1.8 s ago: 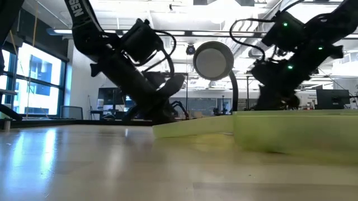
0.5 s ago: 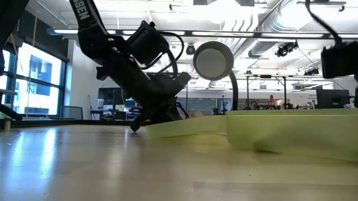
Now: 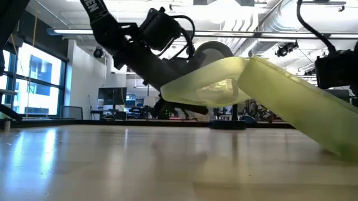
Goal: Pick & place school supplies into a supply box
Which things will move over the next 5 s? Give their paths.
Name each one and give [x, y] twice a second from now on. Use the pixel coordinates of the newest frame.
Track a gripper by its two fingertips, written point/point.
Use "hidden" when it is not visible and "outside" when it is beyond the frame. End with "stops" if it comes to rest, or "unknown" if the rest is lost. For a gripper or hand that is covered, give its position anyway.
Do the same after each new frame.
translucent green supply box: [272, 102] [271, 124] [264, 117] [258, 110] [254, 104] [247, 110] [248, 121] [244, 123] [241, 124] [241, 124] [198, 122]
robot's left gripper: [208, 111]/[208, 111] [193, 123]/[194, 123] [200, 95]/[201, 94] [215, 76]/[215, 74] [218, 71]/[218, 70] [227, 87]/[227, 87] [250, 101]/[251, 101] [251, 108]/[252, 107] [242, 57]/[243, 55] [209, 26]/[209, 25] [198, 11]/[199, 10]
robot's right gripper: outside outside outside [339, 135]/[339, 135] [310, 124]/[310, 124] [281, 114]/[281, 114] [289, 121]/[289, 121] [302, 132]/[302, 132] [297, 117]/[297, 117] [304, 108]/[304, 108] [261, 130]/[260, 130]

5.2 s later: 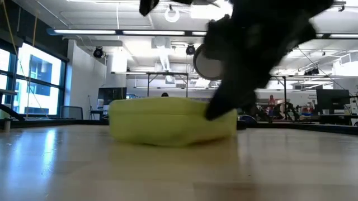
translucent green supply box: [173, 121] [162, 120] [162, 120] [162, 120] [149, 121] [137, 121] [134, 121] stops
long orange tool: hidden [183, 134] [183, 134] [183, 134] [155, 134] [138, 134] [133, 134] stops
robot's left gripper: [191, 3]/[192, 3] [129, 9]/[130, 8] [159, 81]/[160, 80] [143, 127]/[144, 126] [110, 133]/[110, 133] [100, 122]/[100, 122] [110, 17]/[110, 17] [74, 17]/[74, 17] [65, 39]/[65, 39] [53, 28]/[53, 27] outside
robot's right gripper: [208, 116]/[208, 116] [156, 79]/[156, 79] [177, 94]/[177, 94] [182, 106]/[182, 106] [195, 124]/[195, 124] [196, 126]/[196, 126] [211, 77]/[211, 77] [273, 35]/[273, 35] [297, 25]/[297, 25] [283, 36]/[283, 36] [278, 41]/[278, 41]

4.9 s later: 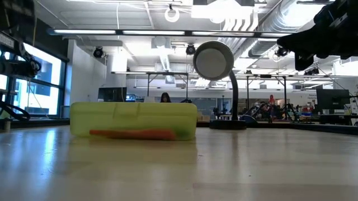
robot's left gripper: outside outside outside [2, 0]/outside [19, 8]/[11, 4] [20, 9]/[9, 3] outside [21, 8]/[8, 2] stops

